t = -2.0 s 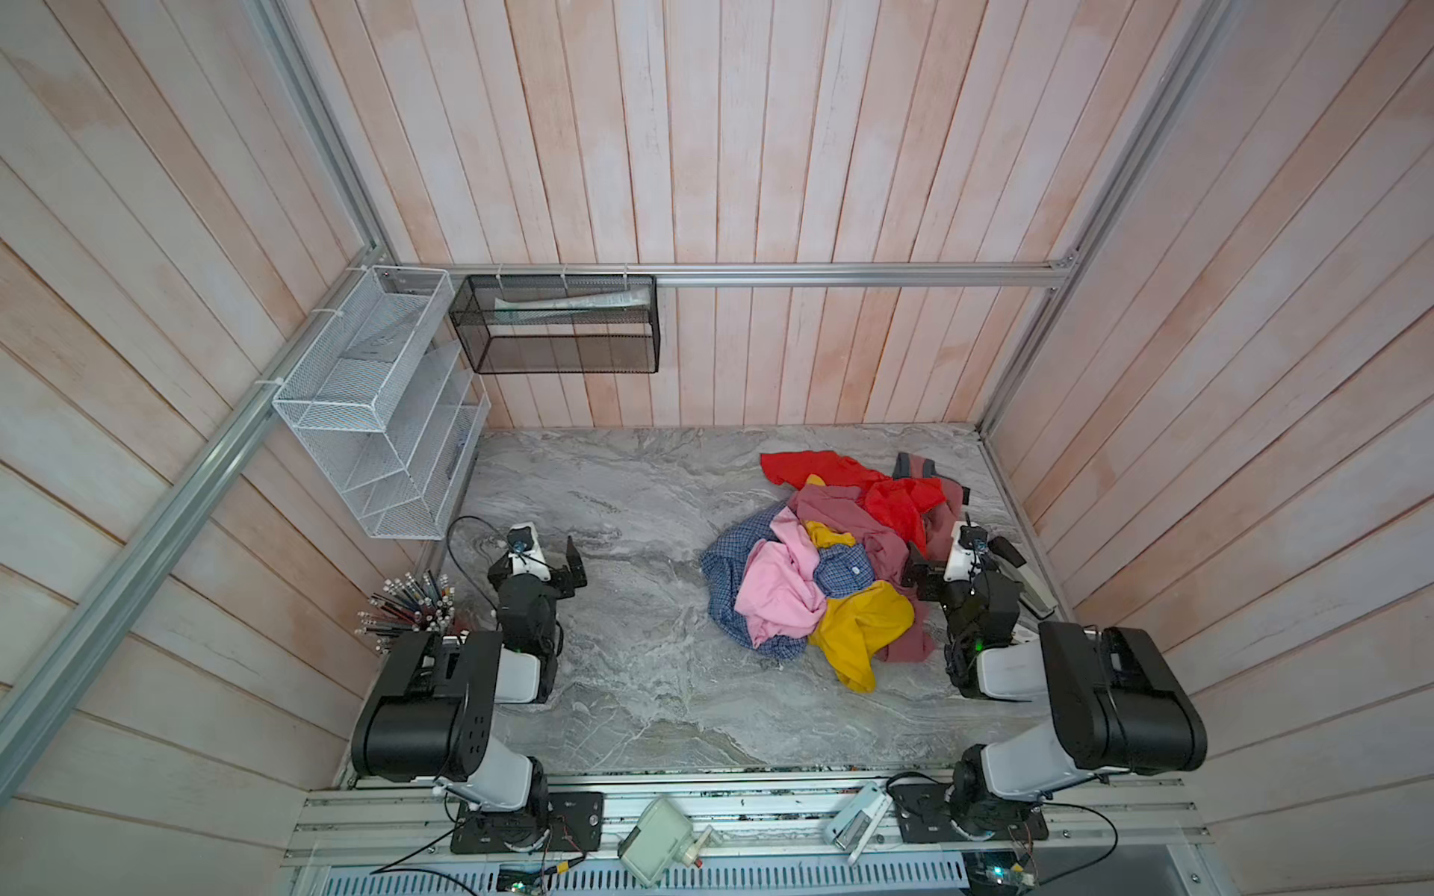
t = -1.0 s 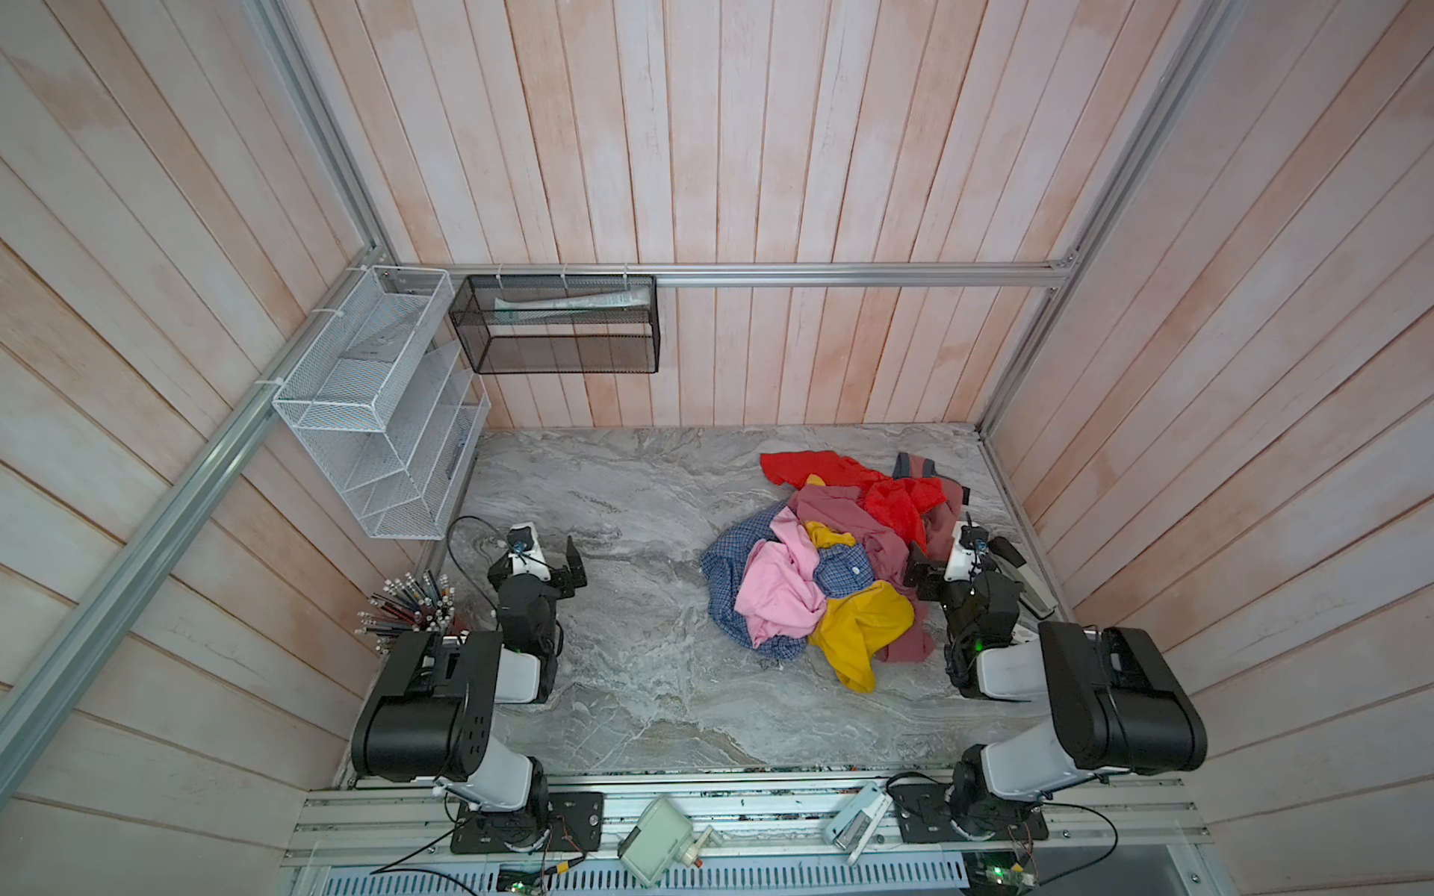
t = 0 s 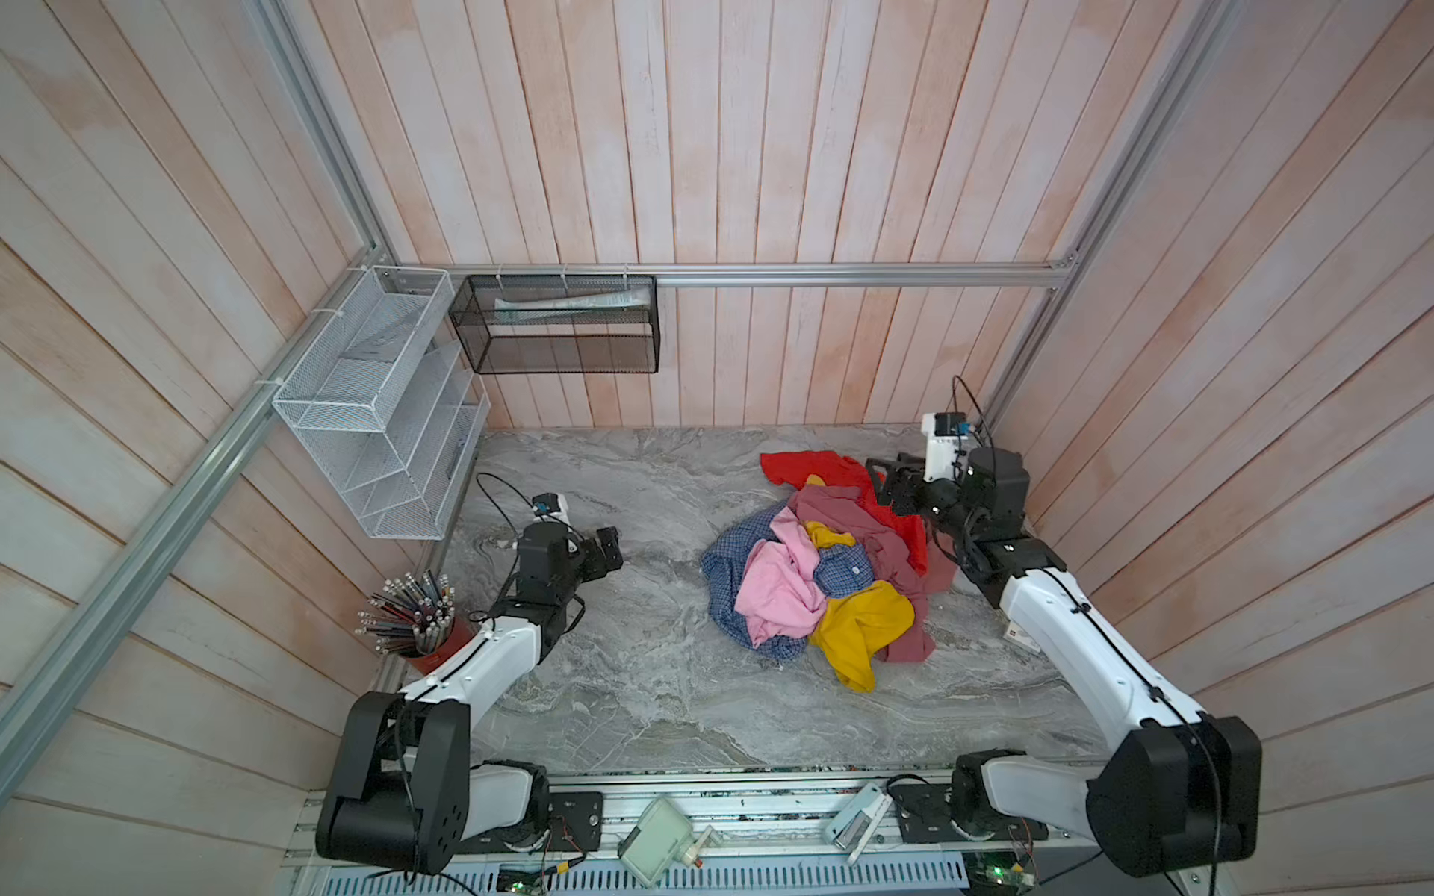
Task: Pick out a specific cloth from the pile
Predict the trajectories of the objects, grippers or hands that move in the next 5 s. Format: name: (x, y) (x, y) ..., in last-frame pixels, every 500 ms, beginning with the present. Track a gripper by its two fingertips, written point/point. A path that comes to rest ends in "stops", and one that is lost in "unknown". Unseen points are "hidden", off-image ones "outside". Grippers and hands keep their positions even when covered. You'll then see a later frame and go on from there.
blue checked shirt: (768, 578) (768, 578) (768, 578) (768, 581) (766, 580) (762, 576) (751, 561) (740, 515) (742, 504) (751, 551) (742, 573)
light pink cloth: (780, 585) (780, 585) (780, 585) (781, 588) (788, 578) (798, 559) (829, 557) (847, 549) (847, 540) (840, 551) (836, 556)
left gripper: (574, 531)/(614, 529) (630, 540)/(654, 538) (654, 533)/(668, 551) (691, 533)/(701, 556) (716, 530)/(722, 553) (732, 525)/(735, 544) (742, 503)/(744, 513) (742, 454)/(745, 463) (746, 441)/(748, 450) (775, 493)/(778, 504) (744, 531)/(753, 549)
right gripper: (869, 461)/(899, 457) (793, 508)/(816, 497) (755, 560)/(782, 551) (758, 578)/(779, 572) (788, 573)/(801, 567) (835, 555)/(841, 544) (888, 560)/(892, 549) (906, 575)/(908, 560) (907, 582)/(912, 560) (903, 558)/(914, 531) (887, 551)/(896, 524)

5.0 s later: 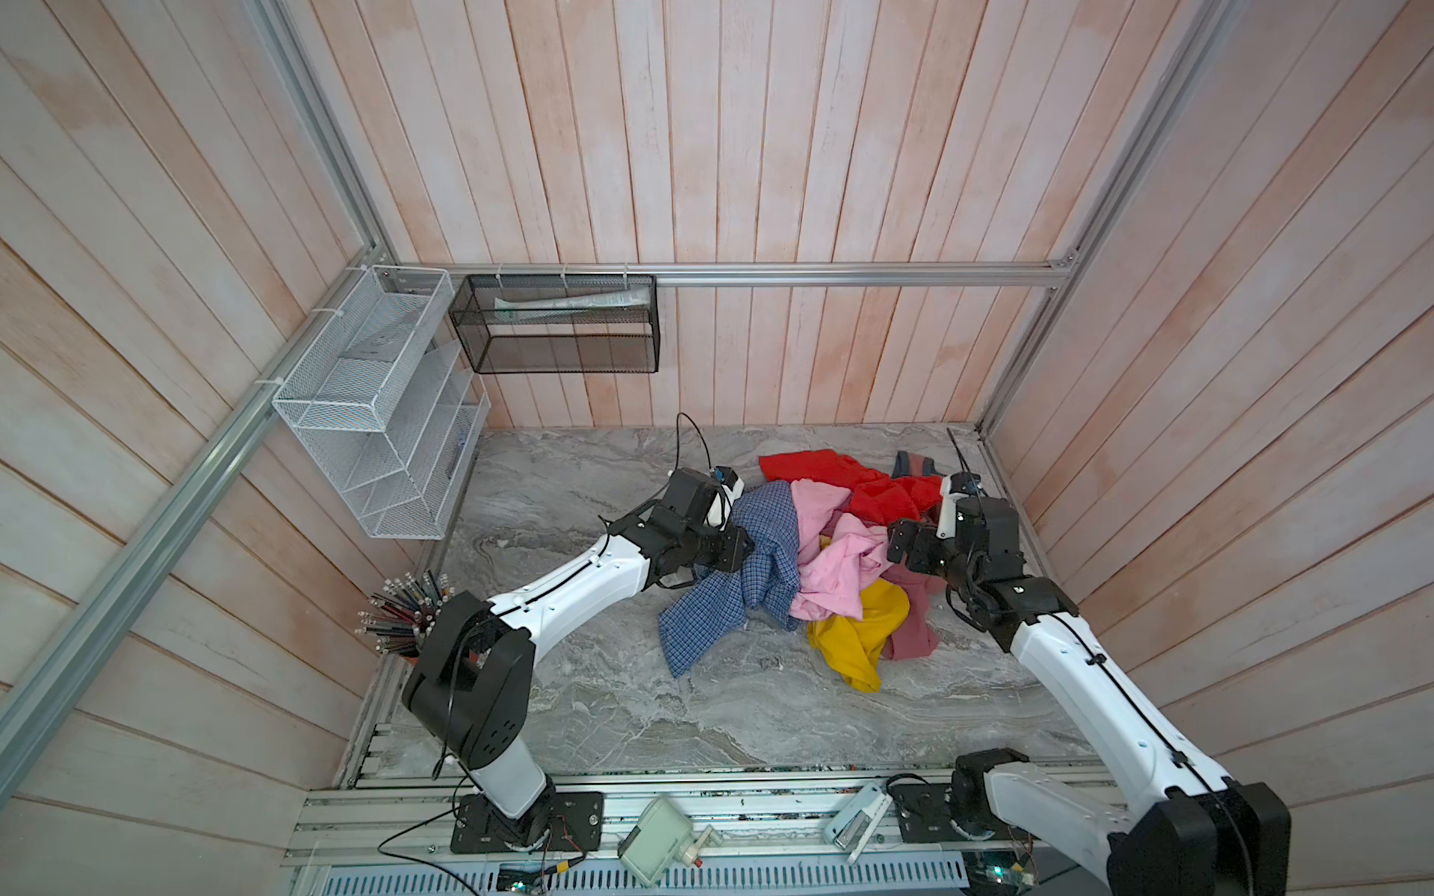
blue checked shirt: (742, 573) (740, 573) (739, 571) (733, 551) (721, 520) (710, 489) (709, 507) (715, 556) stops
left gripper: (744, 531)/(753, 549) (731, 571)/(738, 594) (729, 571)/(734, 587) (718, 527)/(722, 538) (697, 472)/(701, 483) (676, 416)/(681, 428) (683, 447)/(689, 460) (708, 535)/(717, 551) (726, 564)/(736, 583) (745, 592)/(756, 614) (753, 599)/(764, 621)

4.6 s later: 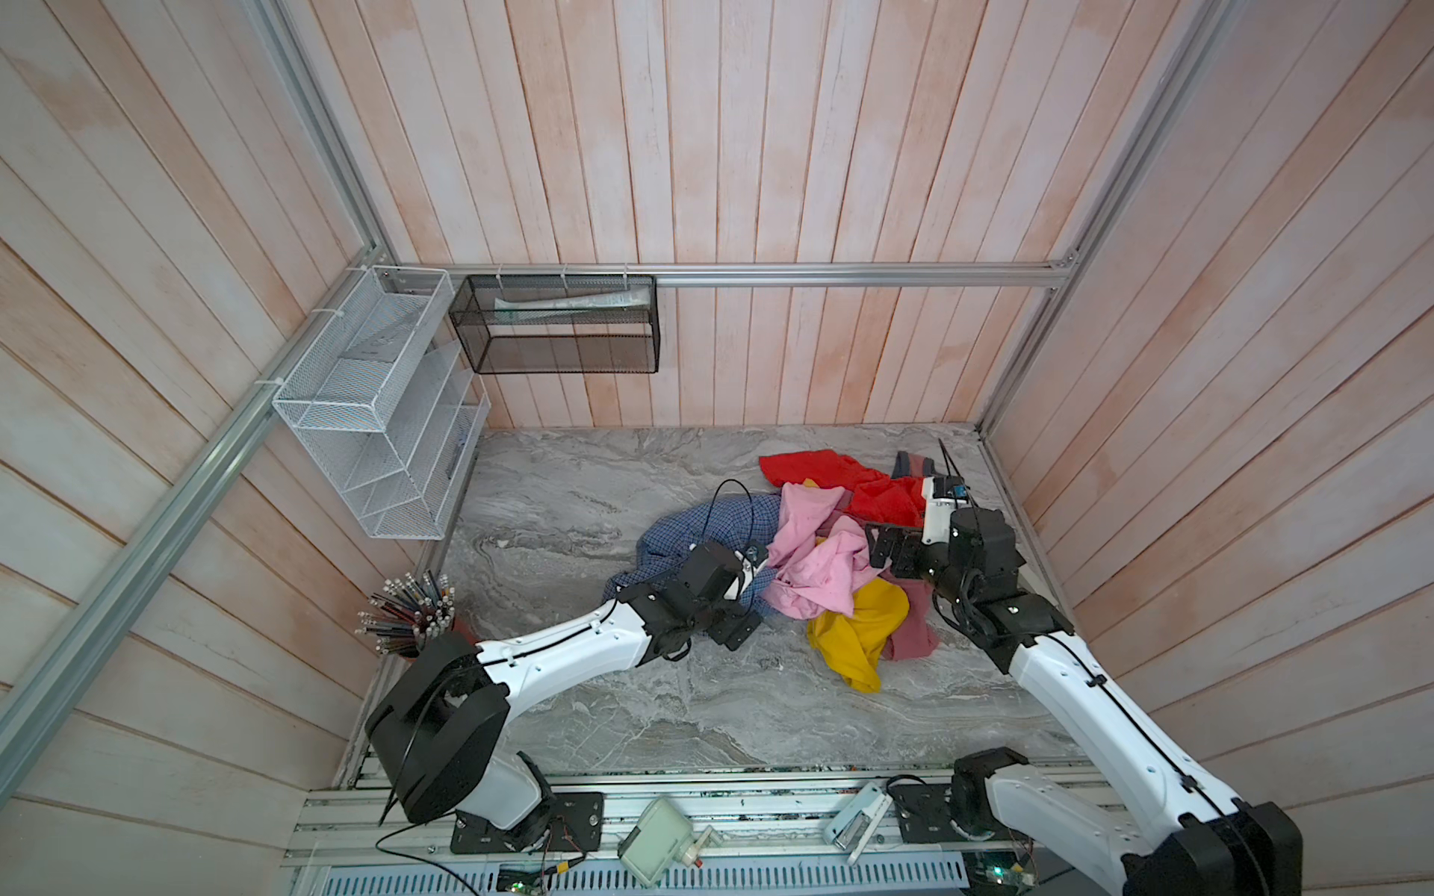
left gripper: (748, 598)/(760, 620) (755, 599)/(765, 622) (758, 599)/(767, 621) (750, 592)/(758, 612) (742, 585)/(748, 603) (734, 580)/(742, 598) (755, 580)/(762, 597) (760, 561)/(766, 576) (750, 562)/(756, 574) stops
right gripper: (867, 556)/(869, 526) (867, 557)/(869, 528) (866, 558)/(868, 529) (862, 561)/(860, 531) (858, 564)/(852, 533) (859, 565)/(852, 534) (861, 567)/(854, 536) (857, 570)/(850, 538) (845, 574)/(836, 543) (841, 583)/(832, 554) (855, 584)/(848, 557)

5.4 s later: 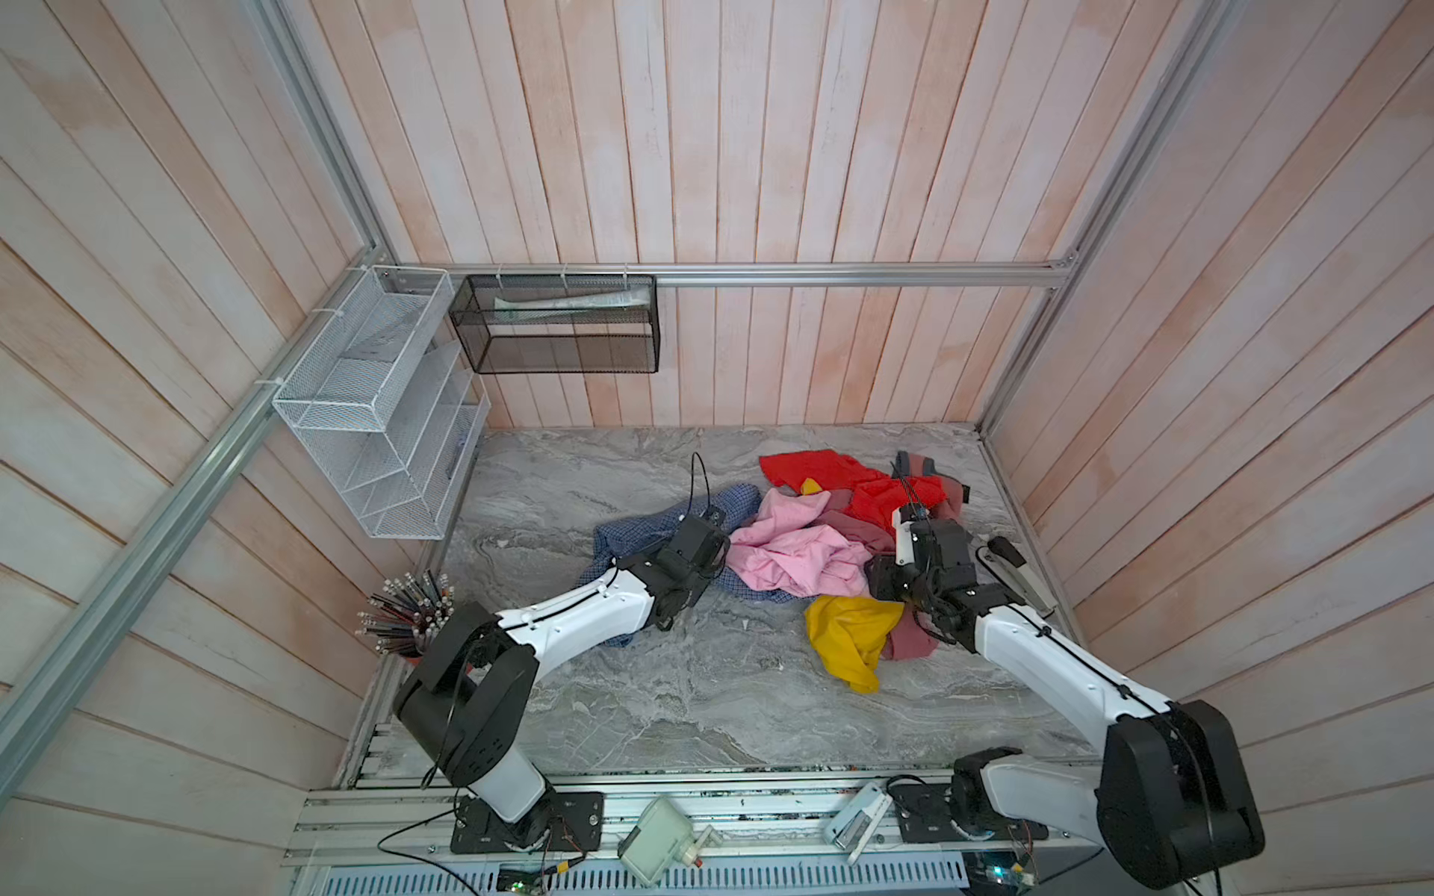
blue checked shirt: (674, 556) (663, 535) (624, 444) (599, 428) (549, 473) (605, 506) (529, 452) (618, 491) (595, 502) stops
left gripper: (721, 538)/(728, 547) (686, 477)/(695, 484) (640, 393)/(651, 399) (581, 370)/(592, 375) (549, 408)/(560, 411) (603, 444)/(614, 448) (544, 405)/(558, 408) (652, 470)/(666, 475) (605, 472)/(620, 477) (606, 457)/(622, 464) (597, 452)/(621, 459)
right gripper: (869, 589)/(865, 562) (878, 594)/(875, 567) (882, 592)/(879, 564) (886, 572)/(884, 543) stops

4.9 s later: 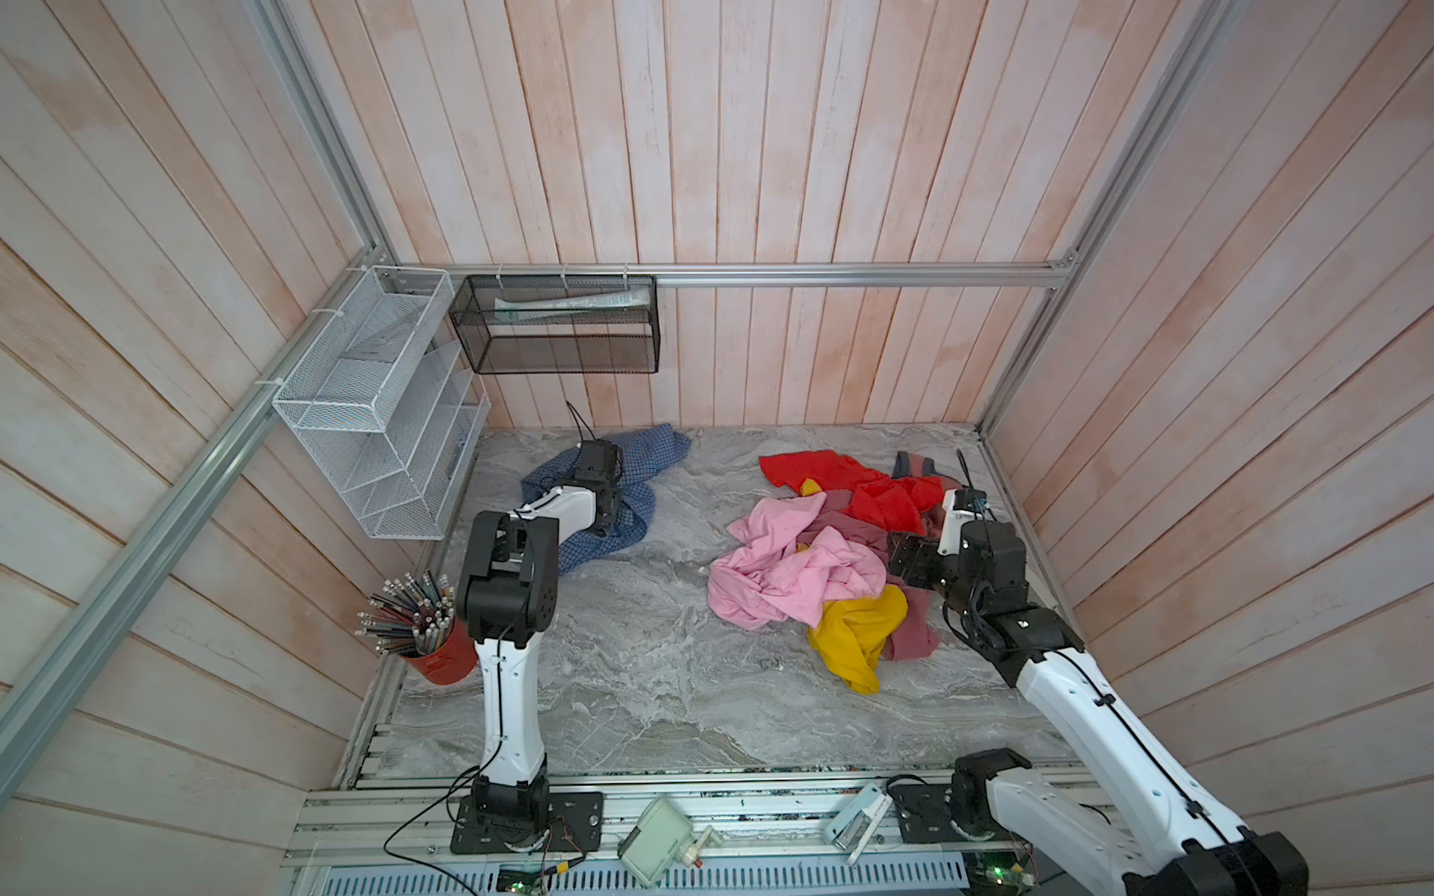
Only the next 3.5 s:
left gripper: (601, 452)/(621, 459) (580, 450)/(621, 457) (553, 501)/(604, 502) (515, 549)/(581, 544) (499, 573)/(565, 555) (505, 556)/(570, 546) (506, 545)/(571, 539) (506, 540)/(571, 535)
right gripper: (890, 564)/(892, 535) (890, 564)/(892, 535) (898, 580)/(909, 550) (908, 596)/(950, 580) (921, 571)/(974, 567) (923, 543)/(985, 543) stops

